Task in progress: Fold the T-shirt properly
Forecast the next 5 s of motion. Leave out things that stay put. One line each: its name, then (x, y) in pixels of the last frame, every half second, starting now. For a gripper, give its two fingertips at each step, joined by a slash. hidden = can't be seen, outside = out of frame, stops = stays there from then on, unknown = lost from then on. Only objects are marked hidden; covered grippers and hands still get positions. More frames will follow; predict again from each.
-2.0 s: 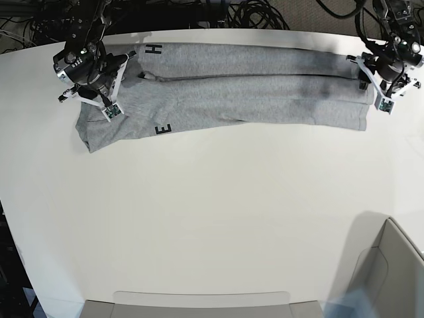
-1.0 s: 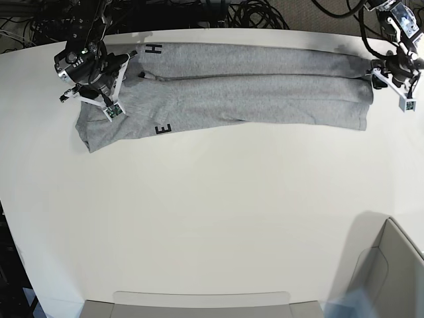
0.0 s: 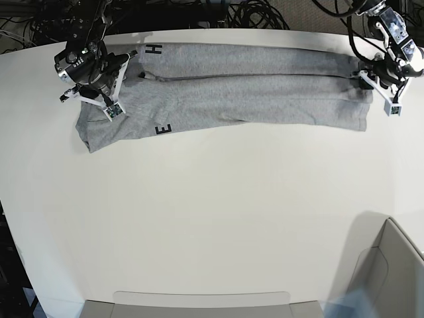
grey T-shirt with black lettering: (221, 89) (220, 93) (219, 99) (223, 102) (238, 101) (236, 100) (222, 98) (212, 96) (207, 94) stops
robot's left gripper: (377, 82)/(360, 79) (359, 87)/(343, 84) (338, 93)/(330, 92) (355, 97)/(354, 97) (378, 111)/(376, 111) (368, 117)/(366, 117) (319, 103)/(317, 102) (277, 85)/(276, 83) (256, 82)/(254, 80) (248, 89)/(245, 86) (256, 94)/(250, 88)
robot's right gripper: (114, 83)/(103, 89) (113, 83)/(103, 89) (112, 83)/(102, 89) (112, 81)/(102, 86) (113, 80)/(103, 85) (114, 80)/(103, 86) (119, 81)/(108, 87) stops

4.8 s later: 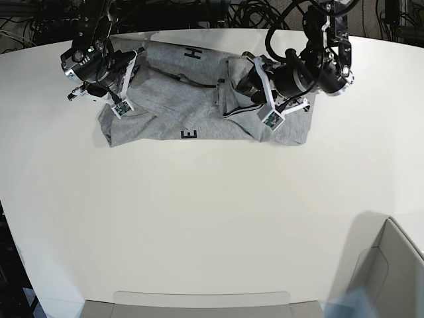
grey T-shirt with black lettering: (205, 94) (205, 94) (205, 94) (205, 94) (205, 94) (205, 94) (205, 94) (206, 95) (181, 100) (159, 105) (155, 114)
robot's left gripper: (252, 93)/(241, 81) (274, 99)/(272, 98) (263, 102)/(262, 101) (260, 93)/(258, 93) (227, 103)/(226, 102) (219, 106)/(217, 105) (221, 99)/(219, 99) (220, 97)/(218, 96) (220, 95)/(219, 94) (245, 96)/(243, 96) (303, 95)/(302, 94)
robot's right gripper: (122, 81)/(112, 87) (121, 81)/(111, 87) (121, 81)/(111, 86) (121, 81)/(111, 87) (121, 83)/(110, 89) (85, 106)/(67, 108) (119, 99)/(105, 100) (145, 96)/(133, 97) (157, 93)/(154, 94) (88, 104)/(86, 104) (105, 132)/(103, 131)

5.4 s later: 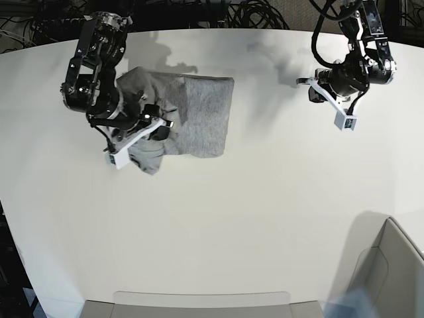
grey T-shirt with black lettering: (175, 116) (194, 110) (201, 107) (204, 108) (205, 108) stops
robot's left gripper: (308, 94)/(306, 93) (308, 94)/(306, 93) (308, 93)/(306, 93) (307, 92)/(306, 92) (307, 92)/(305, 92) (233, 94)/(232, 94) (218, 84)/(218, 84) (277, 105)/(277, 104) (238, 96)/(238, 96) (287, 100)/(287, 100) (315, 52)/(315, 52)
robot's right gripper: (160, 135)/(158, 134) (203, 116)/(200, 114) (238, 123)/(216, 116) (249, 133)/(224, 136) (271, 172)/(245, 181) (169, 153)/(161, 153) (178, 131)/(178, 131) (177, 131)/(176, 131) (177, 133)/(177, 133) (186, 104)/(185, 105) (183, 38)/(183, 38)

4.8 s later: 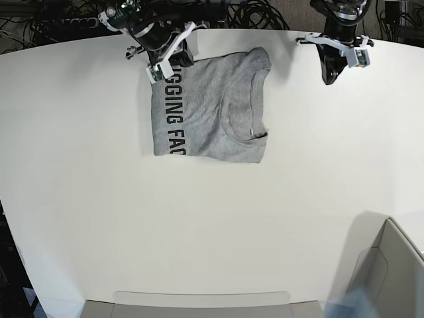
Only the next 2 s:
robot's left gripper: (314, 72)/(314, 72) (320, 18)/(320, 18) outside outside (290, 6)/(290, 6)
robot's right gripper: (184, 64)/(184, 65) (165, 10)/(165, 10) outside outside outside

